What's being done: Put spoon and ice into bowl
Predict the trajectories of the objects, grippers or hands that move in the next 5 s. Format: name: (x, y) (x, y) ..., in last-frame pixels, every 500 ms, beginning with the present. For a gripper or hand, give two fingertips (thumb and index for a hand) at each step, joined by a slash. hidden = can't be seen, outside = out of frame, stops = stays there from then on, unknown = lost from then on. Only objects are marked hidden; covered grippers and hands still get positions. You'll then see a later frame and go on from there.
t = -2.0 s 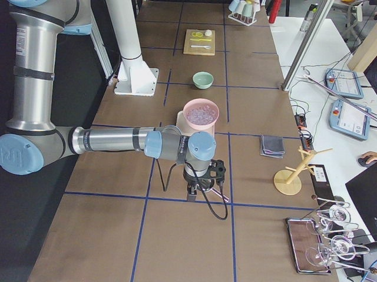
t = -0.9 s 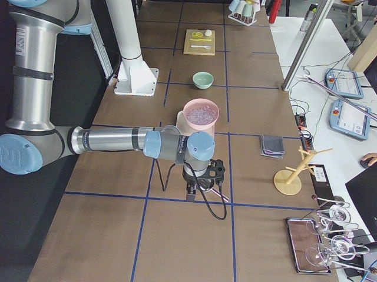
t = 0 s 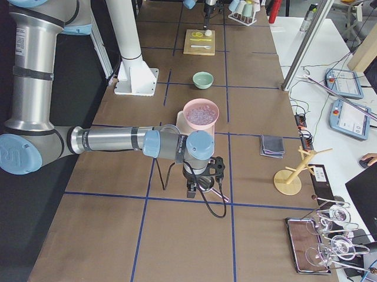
white plastic spoon: (201, 47) (201, 47) (201, 47) (201, 47) (202, 47) (202, 49) (199, 60) (199, 68) (199, 73) (199, 78) (199, 79)
human hand: (368, 164)/(361, 159) (368, 164)/(361, 159) (367, 164)/(361, 159) (366, 164)/(360, 158) (364, 162)/(360, 157) (362, 160)/(359, 157) (364, 161)/(360, 157) stops
robot's left gripper: (203, 26)/(202, 30) (199, 41)/(196, 47) (199, 44)/(196, 50) (198, 45)/(196, 50) (198, 48)/(197, 49) (200, 50)/(200, 51) (196, 61)/(196, 63) (193, 74)/(193, 75) (192, 76)/(192, 78) (196, 70)/(198, 75) (200, 57)/(202, 62)
robot's right gripper: (190, 172)/(190, 193) (190, 172)/(189, 193) (190, 173)/(189, 193) (190, 173)/(189, 194) (190, 173)/(189, 194) (190, 173)/(189, 194) (190, 173)/(189, 193) (190, 173)/(189, 193) (190, 172)/(189, 193) (191, 168)/(190, 189) (202, 146)/(199, 164)

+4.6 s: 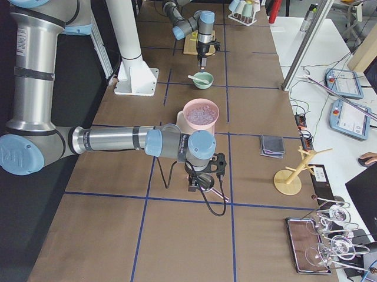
clear ice cube: (199, 116) (199, 116) (199, 116) (199, 116) (199, 116) (199, 116) (199, 116) (199, 114) (203, 97) (200, 81) (201, 82)
robot's left gripper: (197, 68)/(200, 73) (200, 54)/(203, 59) (202, 41)/(203, 45) (202, 30)/(201, 34) (202, 28)/(201, 33) (202, 28)/(201, 33) (202, 28)/(201, 33) (202, 28)/(201, 32) (202, 26)/(201, 31) stops
robot's right gripper: (193, 165)/(191, 185) (204, 139)/(201, 157) (207, 110)/(203, 125) (203, 100)/(200, 113) (199, 104)/(197, 116) (198, 108)/(196, 119) (198, 113)/(197, 118) (200, 112)/(199, 116) (204, 95)/(203, 98) (201, 78)/(200, 81) (202, 76)/(201, 80)

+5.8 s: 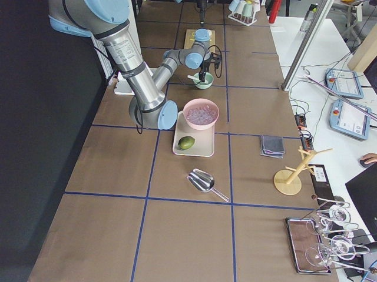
robot's left gripper: (201, 23)/(200, 28) (200, 19)/(199, 24) (204, 8)/(201, 13) outside/(203, 3) outside stops
robot's right gripper: (207, 73)/(203, 82) (206, 91)/(203, 104) (199, 131)/(200, 147) (190, 167)/(194, 186) (186, 178)/(190, 198) (187, 183)/(190, 204) (187, 184)/(190, 205) (187, 184)/(190, 206) (187, 185)/(189, 206) (193, 186)/(195, 207) (194, 188)/(197, 209)

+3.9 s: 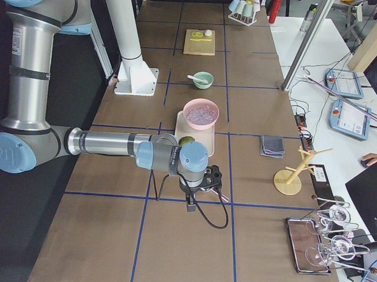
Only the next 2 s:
robot's right gripper: (187, 185)/(190, 206) (191, 185)/(194, 207) (194, 187)/(197, 209) stops

